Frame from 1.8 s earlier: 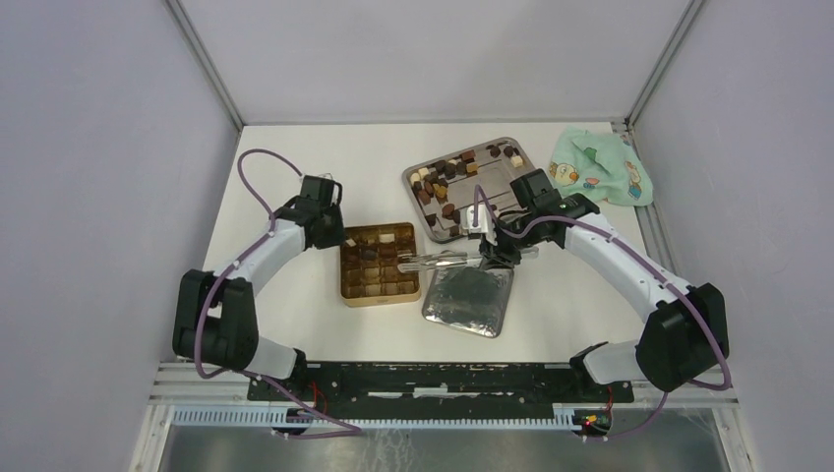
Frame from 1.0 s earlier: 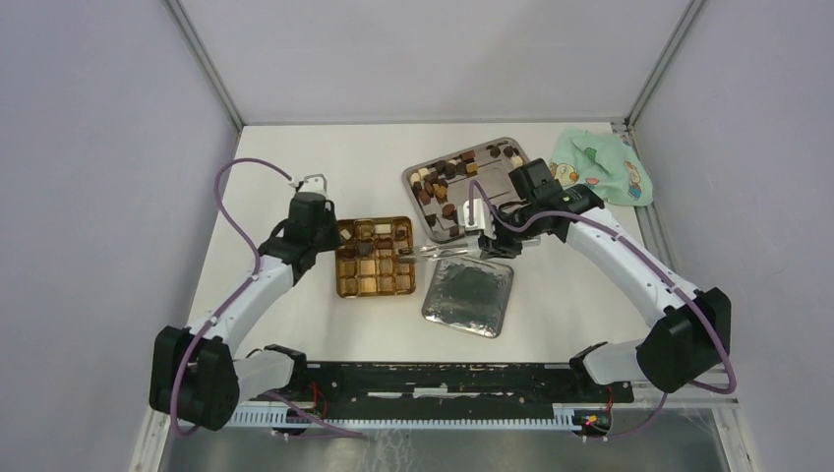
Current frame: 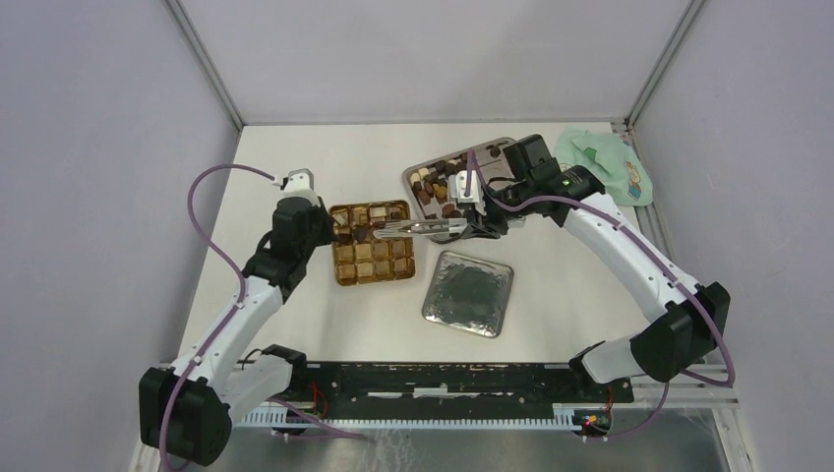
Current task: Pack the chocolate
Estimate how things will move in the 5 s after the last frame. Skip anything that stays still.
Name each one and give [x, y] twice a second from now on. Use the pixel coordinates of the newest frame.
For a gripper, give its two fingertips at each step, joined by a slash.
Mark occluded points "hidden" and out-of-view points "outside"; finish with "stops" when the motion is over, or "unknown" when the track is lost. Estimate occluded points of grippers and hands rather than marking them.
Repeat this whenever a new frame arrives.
gold compartment chocolate box: [373, 243] [374, 260] [377, 271] stops
metal tongs: [446, 227] [458, 243] [464, 252] [464, 255] [467, 255] [482, 230] [497, 206] [508, 203] [504, 196] [496, 196] [493, 193]
dark chocolate piece: [379, 232] [392, 247] [399, 257] [402, 260] stops
robot's left gripper: [332, 219]/[332, 219] [333, 234]/[333, 234] [339, 247]/[339, 247] [330, 241]/[343, 238] [318, 223]/[337, 216] [320, 230]/[338, 221] [321, 240]/[346, 226] [328, 243]/[352, 228] stops
robot's right gripper: [461, 235]/[459, 224] [469, 247]/[468, 236] [476, 260]/[476, 250] [476, 263]/[475, 253] [477, 268]/[476, 259] [475, 270]/[474, 258] [494, 220]/[496, 210] [516, 217]/[520, 209] [509, 208]/[513, 200] [501, 211]/[506, 201] [497, 205]/[501, 197]

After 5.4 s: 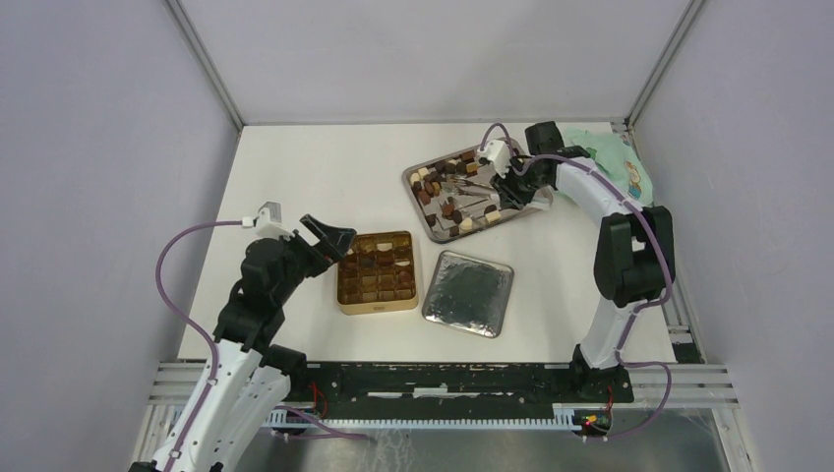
metal tongs: [496, 193] [493, 194] [460, 241] [443, 262] [439, 263] [453, 245] [470, 223] [480, 209] [478, 208] stops
round caramel chocolate: [442, 181] [437, 180] [399, 240] [385, 267] [386, 274] stops
robot's right gripper: [502, 205]/[506, 197] [496, 206]/[500, 197] [464, 265]/[463, 253] [456, 273]/[455, 262] [454, 275]/[453, 260] [455, 262]/[455, 249] [486, 219]/[491, 208] [486, 218]/[492, 208] [484, 220]/[489, 211] [477, 220]/[483, 210] [480, 214]/[485, 206]

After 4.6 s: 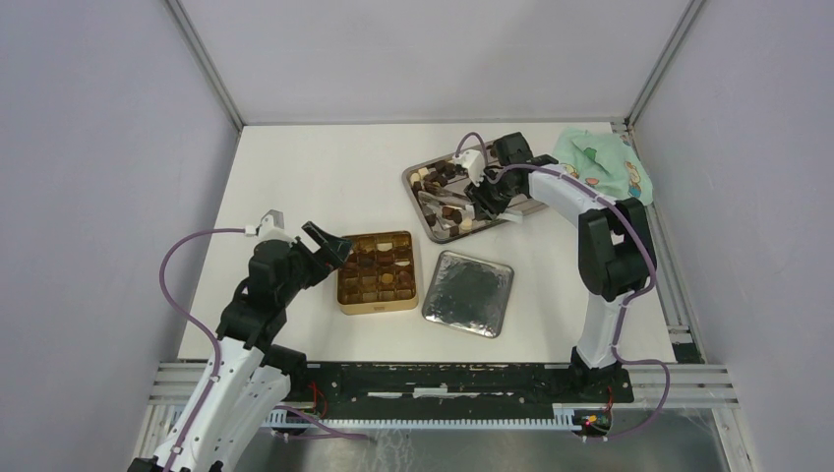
gold compartment chocolate box: [378, 272] [378, 272] [378, 272] [378, 272] [378, 272] [378, 272] [380, 269] [371, 256] [370, 252] [373, 258] [376, 266]
metal tongs: [472, 205] [474, 203] [478, 201] [481, 202] [476, 211] [474, 215] [474, 215] [470, 215] [448, 229] [437, 243] [432, 255]
dark chocolate piece: [403, 265] [403, 265] [403, 265] [403, 265] [403, 265] [403, 265] [404, 260] [398, 247] [396, 243] [399, 249] [402, 258]
round caramel chocolate: [387, 278] [387, 278] [387, 278] [387, 278] [387, 278] [387, 278] [390, 274] [381, 264] [381, 260] [384, 266] [387, 274]
brown chocolate piece: [425, 197] [427, 192] [429, 189] [428, 186] [417, 193] [414, 198] [413, 197] [404, 200] [377, 226] [368, 247] [368, 262]
robot's left gripper: [326, 259]/[350, 241] [326, 259]/[350, 241] [326, 259]/[350, 242] [327, 265]/[351, 246] [327, 256]/[349, 245] [334, 250]/[345, 247] [339, 249]/[340, 248] [332, 235]/[334, 235] [328, 227]/[329, 226] [340, 248]/[342, 247] [333, 245]/[348, 241]
robot's right gripper: [477, 217]/[483, 208] [480, 213]/[485, 206] [485, 212]/[489, 205] [490, 211]/[495, 204] [485, 222]/[488, 214] [484, 227]/[487, 219] [484, 227]/[487, 219] [482, 232]/[483, 224] [460, 234]/[460, 223] [447, 261]/[446, 250] [442, 271]/[441, 261]

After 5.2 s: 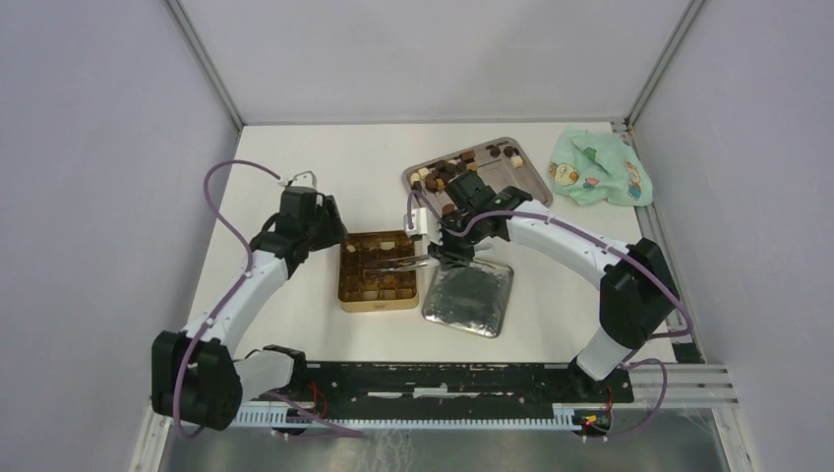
metal tongs: [430, 261] [434, 251] [445, 238] [483, 214] [497, 198] [492, 196] [487, 197] [491, 200] [495, 204] stops
robot's left gripper: [323, 236]/[345, 230] [314, 230]/[341, 218] [329, 241]/[352, 227] [337, 237]/[355, 225] [337, 240]/[354, 227] [338, 241]/[354, 228] [337, 241]/[354, 228] [339, 245]/[357, 230] [336, 245]/[360, 232] [337, 241]/[348, 237] [340, 247]/[345, 246]
robot's right gripper: [441, 268]/[440, 258] [439, 270]/[438, 258] [460, 242]/[461, 232] [510, 216]/[515, 209] [500, 208]/[505, 200] [494, 211]/[500, 203] [492, 207]/[498, 200] [494, 207]/[499, 201] [505, 218]/[509, 211] [500, 223]/[505, 216] [499, 223]/[503, 216]

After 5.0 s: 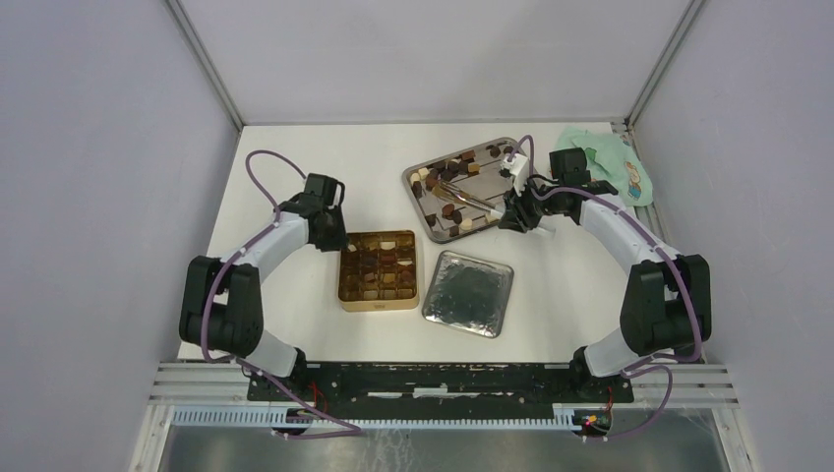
metal tongs: [494, 209] [493, 210] [477, 225] [461, 239] [431, 260] [412, 267] [404, 267] [423, 254] [463, 231] [502, 208] [506, 201]
robot's left gripper: [341, 247]/[345, 246] [342, 244]/[343, 243] [337, 229]/[339, 229] [338, 232]/[339, 232] [340, 248]/[341, 248] [322, 238]/[341, 233] [309, 236]/[337, 224] [313, 238]/[339, 224] [320, 226]/[342, 214] [328, 231]/[350, 218] [331, 241]/[354, 228]
robot's right gripper: [499, 224]/[503, 217] [497, 222]/[501, 215] [491, 227]/[494, 219] [473, 246]/[473, 236] [444, 272]/[443, 262] [423, 274]/[422, 264] [417, 273]/[415, 263] [416, 276]/[414, 263] [464, 250]/[465, 237] [515, 211]/[521, 203] [514, 218]/[520, 210]

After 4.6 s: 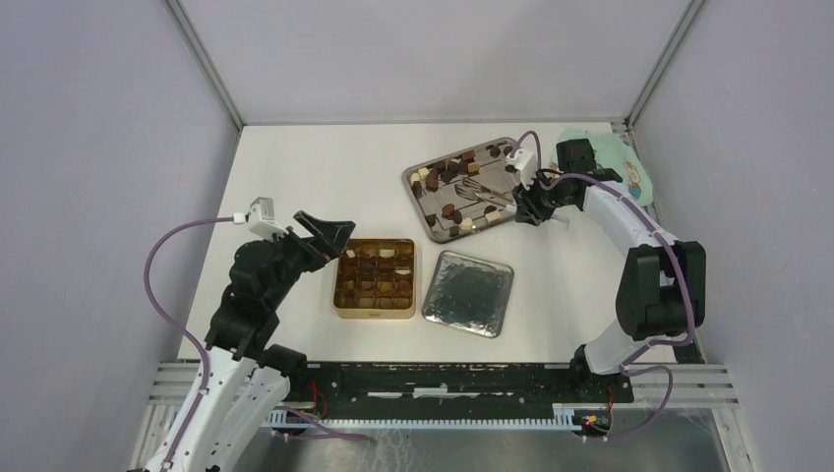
gold compartment chocolate box: [374, 278] [374, 278] [374, 278] [374, 278] [374, 278] [374, 278] [374, 278] [374, 278] [376, 273] [378, 259] [380, 268]
metal tongs: [512, 202] [504, 201] [493, 198] [484, 194] [480, 193] [483, 197] [490, 204] [491, 207] [489, 207] [486, 206] [469, 227]
dark chocolate piece: [401, 270] [401, 270] [401, 270] [401, 270] [401, 270] [401, 270] [401, 270] [401, 270] [404, 265] [405, 252] [405, 258]
round caramel chocolate: [384, 286] [384, 286] [384, 286] [384, 286] [384, 286] [384, 286] [384, 286] [384, 286] [387, 281] stops
brown chocolate piece: [431, 184] [431, 184] [431, 184] [431, 184] [431, 184] [431, 184] [431, 184] [431, 184] [430, 187] [423, 188] [398, 222]
robot's left gripper: [329, 235]/[352, 222] [331, 243]/[354, 229] [330, 245]/[353, 231] [330, 246]/[354, 232] [331, 247]/[354, 232] [329, 252]/[353, 236] [331, 254]/[350, 248] [337, 255]/[345, 254] [342, 249]/[342, 249] [339, 233]/[339, 233] [339, 246]/[339, 246]
robot's right gripper: [516, 218]/[522, 209] [505, 214]/[510, 206] [494, 207]/[499, 198] [487, 205]/[492, 196] [484, 202]/[488, 195] [488, 207]/[491, 200] [499, 217]/[503, 210] [496, 221]/[500, 214] [494, 221]/[498, 213] [491, 220]/[494, 211] [481, 237]/[481, 227]

